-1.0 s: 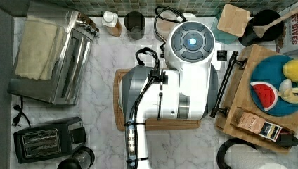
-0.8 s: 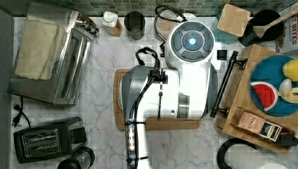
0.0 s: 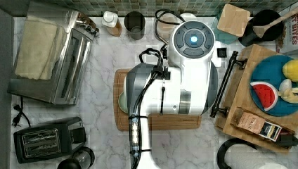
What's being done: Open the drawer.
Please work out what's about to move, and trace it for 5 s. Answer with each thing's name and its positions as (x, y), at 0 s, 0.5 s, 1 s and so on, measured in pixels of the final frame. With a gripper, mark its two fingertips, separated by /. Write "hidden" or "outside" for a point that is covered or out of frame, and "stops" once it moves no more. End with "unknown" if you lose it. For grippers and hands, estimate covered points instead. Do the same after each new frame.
wooden drawer with black handle: (251, 95) (251, 95) (251, 95) (251, 95) (251, 95) (251, 95) (251, 95) (251, 95) (251, 95) (251, 95) (246, 92)
gripper: (189, 75)/(170, 58) (196, 71)/(174, 60) (215, 78)/(194, 66) (228, 82)/(209, 70) (230, 86)/(211, 77) (230, 81)/(210, 74) (228, 77)/(208, 70) (229, 79)/(210, 72) (232, 83)/(214, 75) (226, 83)/(209, 74) (220, 81)/(203, 72)

